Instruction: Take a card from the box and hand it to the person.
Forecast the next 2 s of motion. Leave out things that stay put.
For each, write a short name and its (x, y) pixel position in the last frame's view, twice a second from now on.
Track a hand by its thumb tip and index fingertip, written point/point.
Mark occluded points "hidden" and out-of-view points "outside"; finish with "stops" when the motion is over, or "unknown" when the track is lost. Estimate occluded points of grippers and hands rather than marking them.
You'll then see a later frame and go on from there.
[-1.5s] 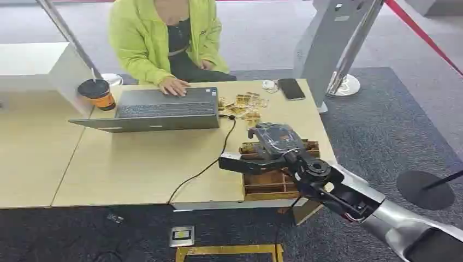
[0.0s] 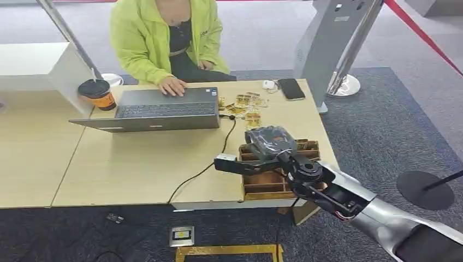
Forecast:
robot hand: (252, 148)/(248, 143) (249, 144)/(246, 138) (248, 133)/(246, 128) (251, 105)/(248, 100) (247, 83)/(245, 77)
human hand on the left: (188, 86)/(182, 95) (188, 83)/(186, 90) (195, 78)/(199, 85) (227, 82)/(236, 73) (247, 94)/(255, 61)

